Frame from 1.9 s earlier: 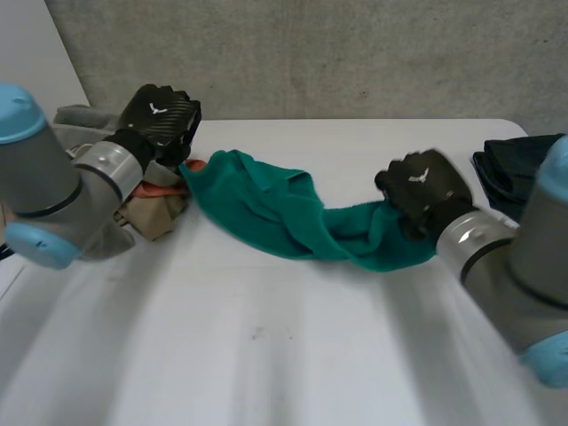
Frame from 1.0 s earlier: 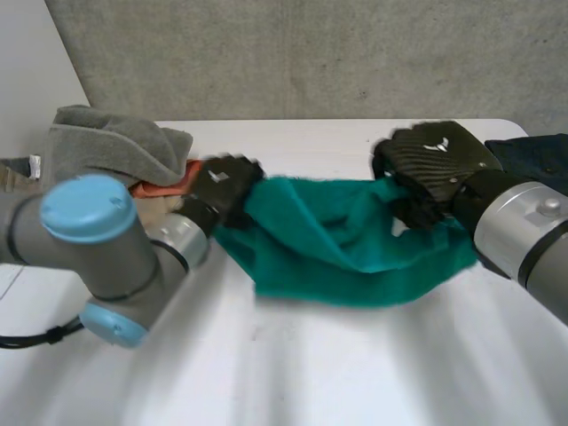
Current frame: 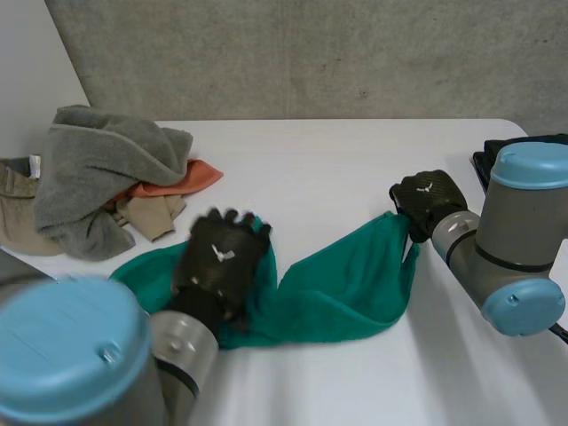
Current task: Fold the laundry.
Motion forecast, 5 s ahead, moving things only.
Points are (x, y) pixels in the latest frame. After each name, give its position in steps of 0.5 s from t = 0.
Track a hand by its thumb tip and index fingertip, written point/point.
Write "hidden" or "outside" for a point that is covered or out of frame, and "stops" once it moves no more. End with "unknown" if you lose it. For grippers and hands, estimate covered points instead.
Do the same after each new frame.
green towel: (280, 288) (280, 291) (271, 257) (275, 162) (260, 244) (257, 261) (271, 263) (288, 266) (298, 267) (295, 247) (327, 213)
left robot hand: (244, 324)/(265, 228) (220, 264)/(261, 213) (216, 191)/(227, 173) (201, 235)/(213, 209) (155, 283)/(172, 205) (129, 309)/(141, 277) (134, 281)/(144, 261) (146, 241)/(155, 218) (155, 207)/(163, 183) (138, 193)/(147, 169) (113, 166)/(125, 146)
right robot hand: (413, 235)/(398, 211) (410, 264)/(390, 235) (413, 202)/(398, 180) (413, 191)/(401, 169) (411, 243)/(397, 218) (411, 254)/(395, 227) (431, 258)/(407, 217) (457, 264)/(421, 205) (471, 271)/(431, 207) (467, 250)/(445, 222) (529, 174)/(505, 147)

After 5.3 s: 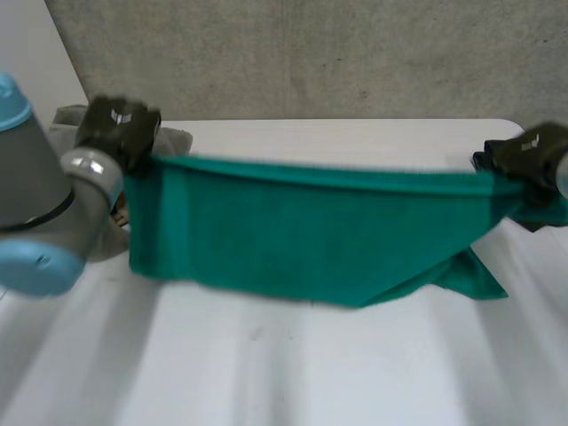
green towel: (324, 229) (320, 172) (325, 223) (334, 258) (335, 247) (332, 246) (353, 249) (367, 251) (324, 256) (318, 257) (307, 263)
left robot hand: (142, 169)/(153, 151) (157, 165)/(165, 148) (140, 273)/(156, 250) (159, 265)/(172, 245) (179, 221)/(189, 188) (174, 238)/(188, 177) (169, 247)/(188, 166) (159, 246)/(177, 159) (158, 244)/(176, 156) (184, 236)/(204, 143) (232, 231)/(248, 137)
right robot hand: (525, 193)/(500, 170) (491, 174)/(475, 155) (512, 254)/(490, 230) (502, 257)/(480, 234) (490, 233)/(472, 212) (507, 254)/(488, 230) (549, 259)/(531, 235) (429, 200)/(402, 176) (310, 247)/(275, 199) (383, 248)/(362, 214) (375, 255)/(354, 200)

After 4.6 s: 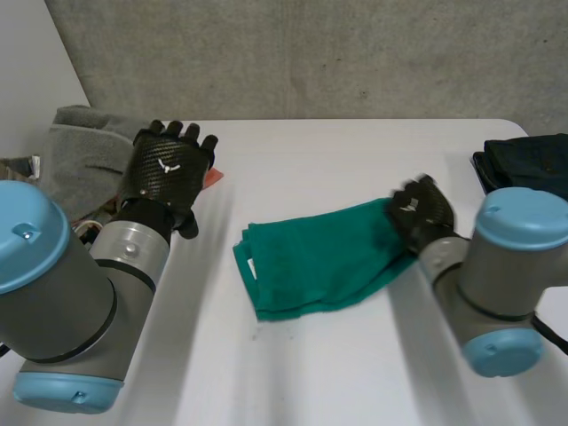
green towel: (319, 257) (304, 265) (295, 269) (295, 269) (287, 262) (310, 235) (460, 134) (524, 125) (528, 157) stops
left robot hand: (190, 234)/(211, 139) (242, 230)/(257, 137) (270, 232)/(285, 140) (262, 241)/(284, 154) (283, 244)/(321, 157) (298, 240)/(349, 153) (287, 209)/(338, 118) (288, 203)/(338, 111) (298, 206)/(351, 110) (194, 148)/(226, 48) (118, 140)/(130, 88)
right robot hand: (406, 244)/(389, 215) (368, 258)/(345, 196) (345, 272)/(315, 193) (347, 288)/(303, 215) (328, 285)/(296, 236) (342, 260)/(322, 231) (489, 150)/(477, 122) (558, 131)/(551, 103) (566, 155)/(564, 128) (522, 139)/(497, 51) (478, 206)/(443, 127)

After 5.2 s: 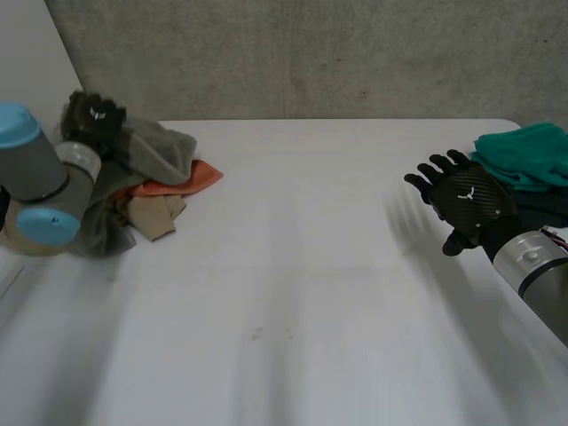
grey towel: (111, 176) (243, 235) (306, 264) (306, 215) (306, 207) (304, 238) (301, 258) (294, 247) (290, 244) (305, 238) (334, 158)
left robot hand: (115, 158)/(124, 138) (245, 225)/(269, 164) (273, 259)/(310, 183) (253, 182)/(277, 139) (261, 217)/(273, 188) (254, 276)/(273, 233) (240, 271)/(264, 221) (223, 249)/(238, 222) (212, 231)/(225, 202) (221, 232)/(232, 196) (205, 165)/(211, 105)
right robot hand: (448, 251)/(407, 178) (452, 245)/(422, 166) (427, 291)/(399, 209) (395, 242)/(375, 194) (385, 206)/(369, 178) (382, 243)/(362, 212) (382, 269)/(360, 240) (395, 242)/(373, 213) (404, 226)/(378, 199) (386, 232)/(364, 205) (386, 184)/(366, 153)

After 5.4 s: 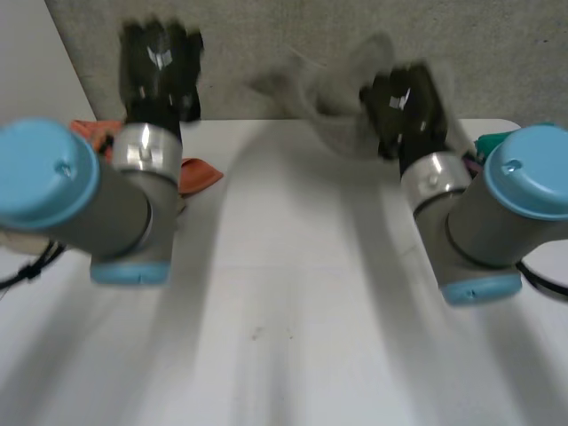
grey towel: (355, 99) (330, 195) (310, 243) (306, 263) (293, 92) (296, 116) (305, 221) (274, 200) (271, 164) (283, 108) (296, 49)
left robot hand: (193, 117)/(196, 40) (227, 252)/(241, 171) (250, 255)/(257, 227) (190, 266)/(200, 243) (184, 93)/(192, 67) (185, 113)/(195, 83) (186, 214)/(200, 180) (185, 128)/(204, 93) (76, 87)/(100, 57) outside outside
right robot hand: (386, 149)/(367, 115) (364, 226)/(342, 193) (331, 215)/(299, 173) (365, 242)/(339, 211) (375, 118)/(355, 74) (401, 154)/(378, 95) (435, 256)/(403, 184) (397, 255)/(382, 211) (485, 141)/(468, 113) outside outside

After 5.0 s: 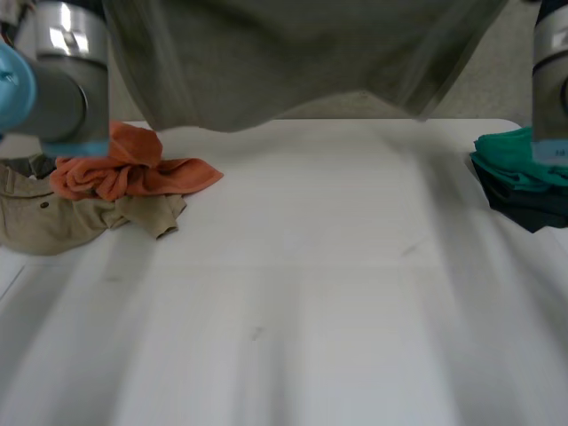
grey towel: (297, 44) (320, 203) (335, 231) (323, 95) (308, 156) (319, 204) (330, 251) (334, 256) (342, 258) (368, 268) (300, 266)
left robot hand: outside (174, 245)/(185, 222) (154, 267)/(168, 241) (140, 45)/(146, 30) (168, 177)/(176, 155) (180, 197)/(188, 176) (193, 217)/(200, 197) (191, 236)/(207, 177) (191, 241)/(209, 164) (176, 235)/(193, 148) (161, 246)/(177, 157)
right robot hand: outside (473, 225)/(454, 200) (531, 306)/(499, 282) outside (461, 167)/(447, 143) (461, 193)/(446, 170) (461, 220)/(446, 197) (488, 279)/(465, 236) (534, 269)/(518, 244) (531, 211)/(515, 185) (209, 330)/(180, 306)

